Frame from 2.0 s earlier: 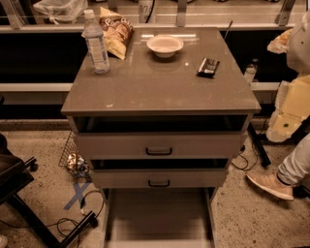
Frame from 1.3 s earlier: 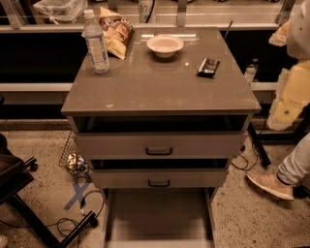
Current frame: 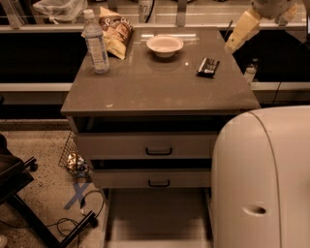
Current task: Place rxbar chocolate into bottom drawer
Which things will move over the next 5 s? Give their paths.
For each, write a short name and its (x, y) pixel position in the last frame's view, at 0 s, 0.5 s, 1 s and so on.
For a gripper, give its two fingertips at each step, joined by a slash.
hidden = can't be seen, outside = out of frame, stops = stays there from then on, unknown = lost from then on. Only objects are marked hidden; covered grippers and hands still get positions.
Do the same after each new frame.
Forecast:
robot gripper with yellow fingers: (228, 51)/(279, 22) (226, 45)/(278, 21) (216, 46)/(271, 32) (203, 51)/(261, 49) (190, 56)/(250, 66) (187, 60)/(245, 67) (185, 63)/(240, 68) (185, 66)/(237, 70) (185, 69)/(232, 72) (190, 69)/(223, 71) (196, 68)/(213, 70)

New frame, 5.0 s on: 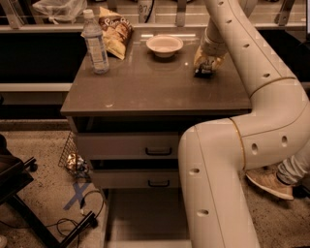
black rxbar chocolate bar: (205, 68) (209, 66) (220, 59) (246, 54) (261, 59) (266, 62) (268, 53) (289, 89) (281, 119) (260, 145) (238, 171)
robot gripper with yellow fingers: (196, 68)/(213, 70) (199, 67)/(217, 69) (209, 63)/(228, 64) (235, 57)/(255, 55) (249, 61)/(270, 62) (253, 62)/(276, 64) (252, 54)/(277, 54) (273, 84)/(299, 92) (267, 111)/(291, 123) (247, 137)/(267, 150) (228, 163)/(244, 177)

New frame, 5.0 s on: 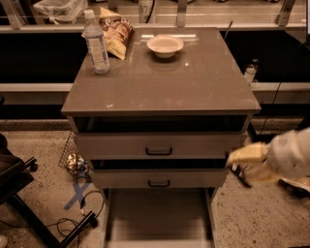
black rxbar chocolate bar: (238, 171) (218, 190) (207, 202) (198, 210) (186, 213) (175, 217) (166, 221) (164, 225) (161, 230) (160, 237) (155, 241)
robot gripper with yellow fingers: (228, 163)/(244, 177) (210, 182)/(222, 197) (200, 195)/(211, 209) (192, 202)/(203, 217) (181, 206)/(192, 222) (170, 210)/(181, 227) (162, 214)/(173, 231) (160, 218)/(170, 235) (158, 223)/(167, 240) (158, 224)/(170, 244) (158, 212)/(176, 246)

